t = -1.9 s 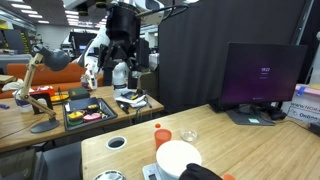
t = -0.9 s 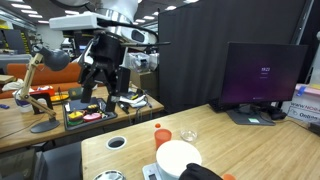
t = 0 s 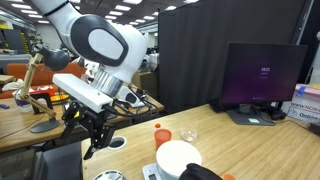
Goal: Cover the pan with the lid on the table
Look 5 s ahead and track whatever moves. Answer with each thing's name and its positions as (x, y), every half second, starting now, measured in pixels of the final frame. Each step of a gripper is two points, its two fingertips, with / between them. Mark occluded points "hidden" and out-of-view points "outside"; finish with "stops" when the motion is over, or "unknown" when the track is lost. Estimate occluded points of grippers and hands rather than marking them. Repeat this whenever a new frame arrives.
gripper: (88, 157)/(66, 140) (87, 158)/(65, 140) (86, 155)/(65, 136) (86, 153)/(64, 134) (90, 153)/(69, 136) (117, 167)/(97, 150) (120, 178)/(101, 163) outside/(101, 173) outside/(98, 170) outside/(96, 171) outside/(94, 173)

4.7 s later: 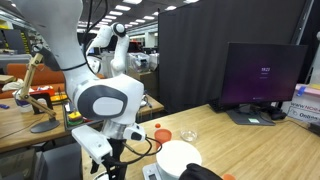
silver metal lid: (110, 178) (109, 178) (109, 178) (107, 178) (107, 178) (103, 176) (103, 174) (114, 177) (122, 178) hidden hidden
gripper: outside/(95, 172) outside/(94, 175) outside outside outside (101, 176)/(101, 176) (97, 174)/(96, 173) outside outside outside outside

